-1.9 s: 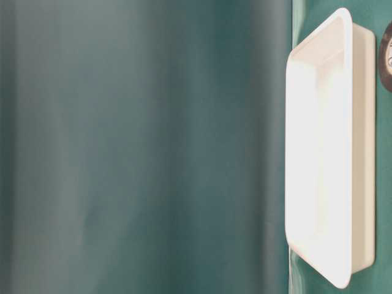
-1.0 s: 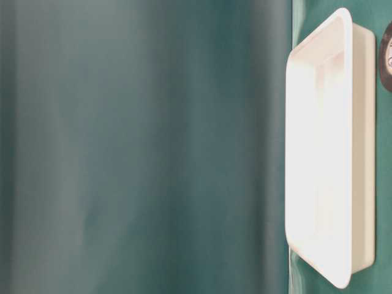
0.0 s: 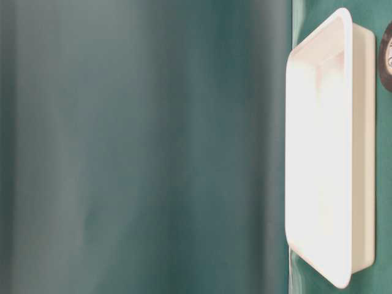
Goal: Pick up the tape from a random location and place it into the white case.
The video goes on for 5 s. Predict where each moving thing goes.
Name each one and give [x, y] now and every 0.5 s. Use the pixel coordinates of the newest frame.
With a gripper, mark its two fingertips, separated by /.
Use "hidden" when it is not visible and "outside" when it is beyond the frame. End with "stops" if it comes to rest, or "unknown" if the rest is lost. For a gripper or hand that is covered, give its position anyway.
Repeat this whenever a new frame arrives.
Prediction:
left gripper: outside outside outside [83, 159]/[64, 151] [177, 153]/[161, 131] [282, 153]/[253, 121] outside outside outside outside outside

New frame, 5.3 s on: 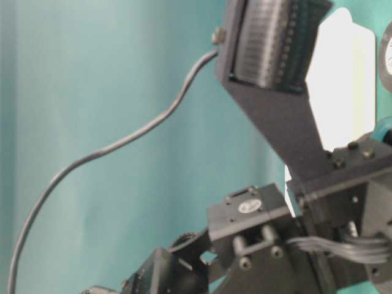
teal tape roll: hidden hidden hidden hidden [276, 171] [220, 171] [148, 171] [106, 164] [116, 146] [169, 151] [165, 152]
left gripper: outside outside outside outside [288, 160]/[269, 144] [230, 160]/[213, 145] [154, 160]/[141, 146] [110, 157]/[98, 144] [118, 148]/[107, 137] [172, 155]/[167, 150] [169, 159]/[165, 156]

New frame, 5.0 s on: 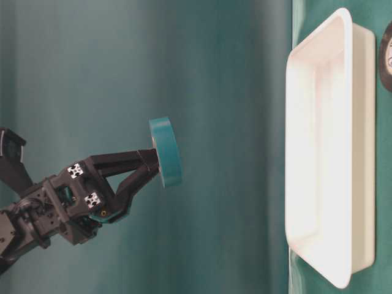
teal tape roll: [165, 152] [165, 156] [179, 154] [249, 148] [300, 156] [316, 160] [331, 163] stops
left gripper: [169, 159]/[165, 156] [169, 161]/[166, 159] [182, 160]/[179, 157] [252, 154]/[249, 151] [303, 159]/[300, 158] [315, 161]/[311, 159] [327, 162]/[323, 160] [290, 162]/[281, 172] [208, 167]/[201, 182] [166, 171]/[164, 185] [171, 173]/[168, 175]

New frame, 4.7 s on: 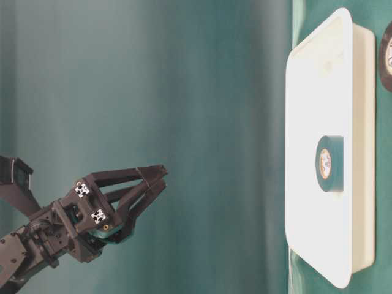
left gripper: [167, 171]/[165, 184] [174, 175]/[169, 168] [163, 187]/[158, 183] [146, 252]/[142, 265] outside outside outside outside outside outside outside
right gripper: outside outside outside [179, 1]/[171, 1] [179, 1]/[170, 1] [182, 1]/[173, 2] [194, 2]/[185, 4] outside outside outside [223, 127]/[201, 137]

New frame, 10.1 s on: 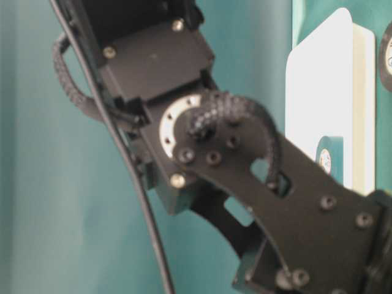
red tape roll: hidden hidden hidden hidden hidden [258, 293] [255, 293] [255, 293] [239, 292] [223, 277] [208, 254]

